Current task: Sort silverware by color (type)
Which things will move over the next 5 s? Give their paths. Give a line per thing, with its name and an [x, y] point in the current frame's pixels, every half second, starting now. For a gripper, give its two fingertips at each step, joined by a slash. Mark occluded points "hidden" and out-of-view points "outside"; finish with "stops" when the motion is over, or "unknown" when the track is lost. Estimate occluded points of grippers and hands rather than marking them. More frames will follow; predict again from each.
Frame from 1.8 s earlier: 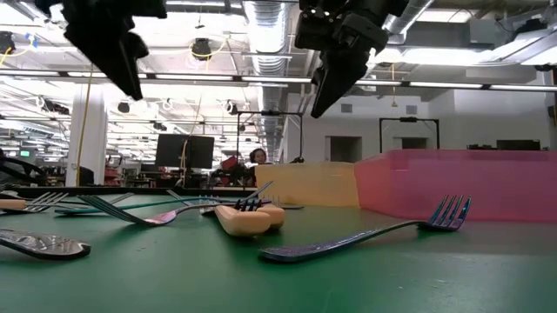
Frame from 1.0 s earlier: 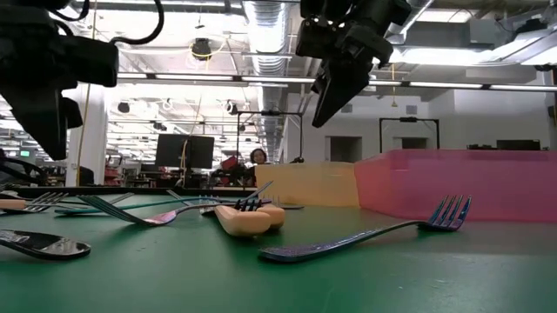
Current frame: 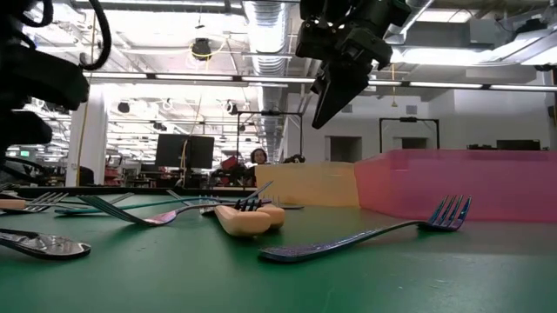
fork with peach handle: [15, 204] [15, 204] [15, 204] [56, 170] [109, 109] [170, 59] [202, 36] [208, 36] [213, 36] [220, 37] [233, 46]
robot's left gripper: outside outside outside [24, 178]/[20, 178] [111, 120]/[110, 120] [178, 44]/[178, 43] [213, 29]/[213, 27] [216, 26]/[216, 24] [215, 21]/[215, 19] [226, 37]/[225, 36] [242, 47]/[242, 45]
robot's right gripper: [319, 123]/[315, 126] [323, 125]/[319, 128] [323, 125]/[319, 128] [322, 125]/[318, 128] [290, 107]/[287, 109] [257, 80]/[255, 84] [247, 57]/[245, 61] [244, 51]/[242, 56] [238, 36]/[238, 45] [234, 13]/[234, 26] [231, 22]/[232, 34]

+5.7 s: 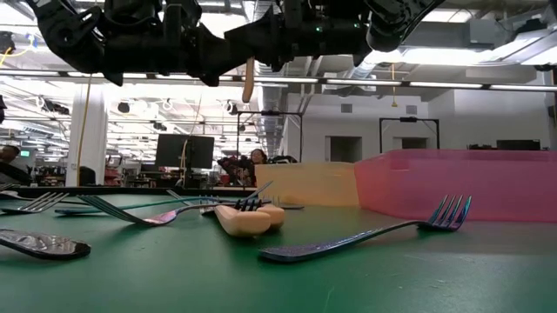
fork with peach handle: [251, 59] [252, 70] [254, 80] [260, 92] [296, 100] [314, 120] [325, 144] [331, 150] [334, 148] [333, 147] [329, 159]
robot's left gripper: [255, 53]/[254, 51] [254, 57]/[253, 55] [252, 79]/[253, 75] [247, 99]/[250, 94] [236, 118]/[240, 114] stops
robot's right gripper: [225, 36]/[226, 44] [226, 43]/[227, 45] [229, 59]/[230, 61] [237, 76]/[238, 78] [272, 91]/[272, 91] [306, 145]/[305, 143] [321, 174]/[319, 171] [322, 169]/[320, 167] [332, 167]/[329, 166] [324, 165]/[322, 164] [316, 179]/[314, 178]

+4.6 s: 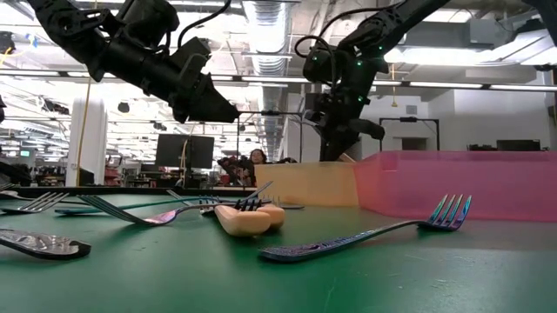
fork with peach handle: [332, 147] [328, 162] hidden hidden hidden hidden hidden hidden hidden hidden hidden
robot's left gripper: [234, 120]/[239, 115] [235, 119]/[239, 115] [234, 121]/[238, 117] [234, 121]/[238, 117] [227, 134]/[231, 130] [226, 125]/[227, 119] [205, 58]/[201, 42] [181, 25]/[173, 5] [179, 56]/[172, 38] [151, 98]/[140, 84] [139, 105]/[128, 95]
robot's right gripper: [324, 165]/[321, 164] [320, 183]/[318, 182] [323, 194]/[320, 192] [323, 193]/[320, 192] [318, 166]/[315, 165] [334, 121]/[329, 123] [364, 61]/[361, 67] [372, 71]/[369, 78] [350, 64]/[345, 74] [359, 82]/[351, 93] [347, 86]/[343, 95]

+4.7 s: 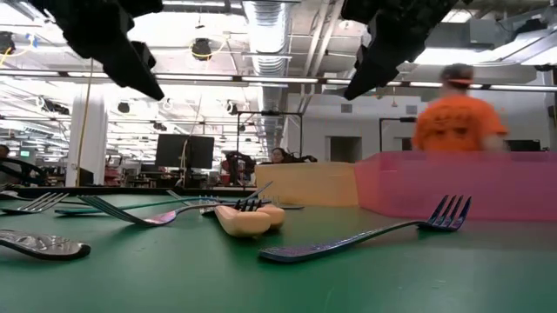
robot's left gripper: [161, 97]/[152, 87] [113, 121]/[99, 116] [55, 175]/[30, 179] outside outside outside outside outside outside outside outside
robot's right gripper: [352, 88]/[347, 98] [343, 90]/[340, 99] [339, 91]/[336, 99] [336, 88]/[333, 96] [336, 87]/[334, 95] [340, 90]/[337, 97] [340, 90]/[337, 97] [340, 89]/[336, 97] [340, 89]/[336, 97] [347, 102]/[344, 110] [346, 101]/[343, 109]

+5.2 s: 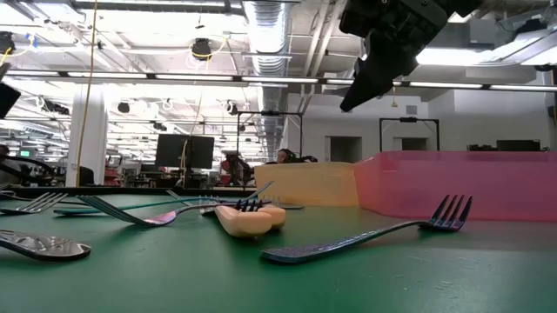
dark metal fork: hidden hidden hidden hidden hidden hidden [33, 152] [77, 134] [159, 116] [203, 65] [232, 24]
robot's left gripper: outside outside outside outside outside outside outside [89, 137]/[89, 137] [173, 111]/[173, 111] [228, 36]/[228, 36] outside
robot's right gripper: [347, 101]/[343, 109] [347, 101]/[343, 108] [347, 101]/[343, 108] [347, 101]/[343, 108] [351, 101]/[347, 109] [350, 92]/[345, 101] [336, 78]/[332, 88] [309, 40]/[306, 53] outside/[288, 13] outside outside

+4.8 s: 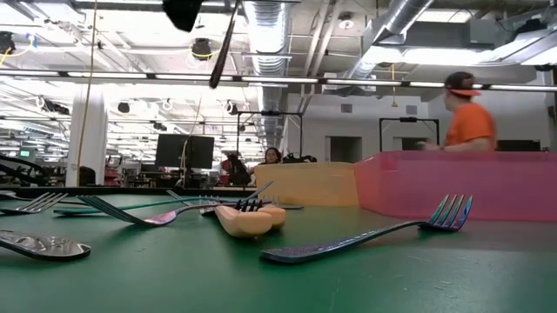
dark metal fork: [229, 35] [236, 7] hidden hidden hidden hidden hidden hidden hidden [250, 7] [249, 14]

